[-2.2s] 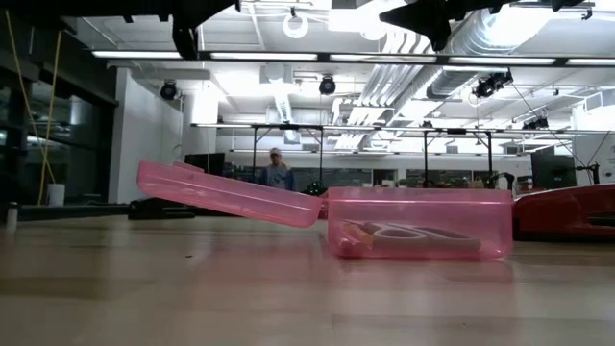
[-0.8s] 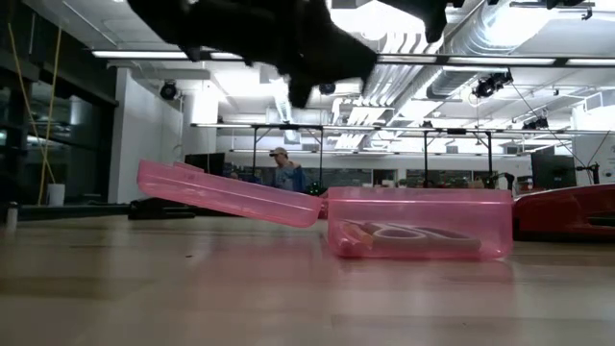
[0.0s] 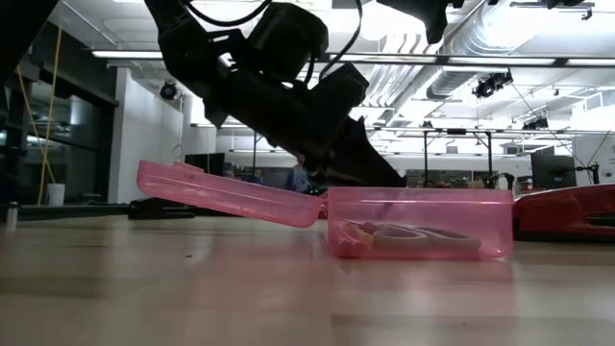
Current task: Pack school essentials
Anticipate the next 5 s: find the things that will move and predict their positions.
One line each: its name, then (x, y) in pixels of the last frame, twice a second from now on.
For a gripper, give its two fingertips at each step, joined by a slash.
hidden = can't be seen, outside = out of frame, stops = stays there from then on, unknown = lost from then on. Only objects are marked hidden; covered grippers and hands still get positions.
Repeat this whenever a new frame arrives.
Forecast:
dark pen: (395, 195) (424, 230) stops
robot's left gripper: (396, 193)/(401, 190) (372, 157)/(380, 143) outside outside stops
robot's right gripper: outside outside outside outside outside outside (459, 23)/(459, 23) (472, 14)/(472, 14) outside outside outside

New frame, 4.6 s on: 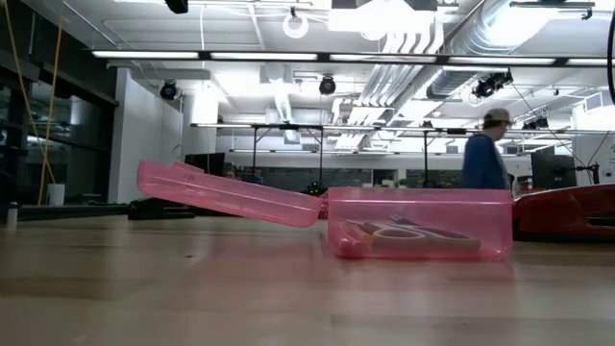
pink translucent pencil box: (352, 212) (352, 212) (352, 212) (352, 212) (352, 212) (352, 212) (357, 213) (364, 213) stops
yellow and green crayon box: hidden hidden hidden hidden (419, 44) (419, 118) (429, 178) (444, 197) (445, 204) (446, 211) (447, 215)
robot's right gripper: outside outside outside outside (427, 42)/(427, 42) (411, 92)/(411, 92) (407, 152)/(407, 152) (416, 159)/(416, 159) (432, 115)/(420, 134) (435, 69)/(430, 93) outside

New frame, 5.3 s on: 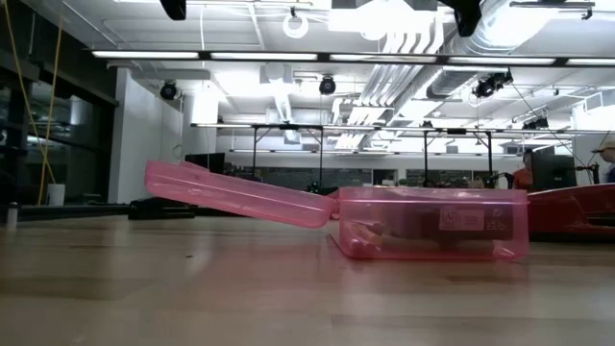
robot's left gripper: outside outside outside (146, 22)/(146, 22) (149, 72)/(149, 72) (149, 72)/(149, 72) (149, 72)/(149, 72) (149, 72)/(149, 72) (145, 66)/(145, 66) (140, 63)/(140, 63) (140, 64)/(140, 64)
robot's right gripper: outside outside outside outside outside/(443, 1) (502, 16)/(502, 16) (488, 66)/(488, 66) (484, 85)/(484, 85) stops

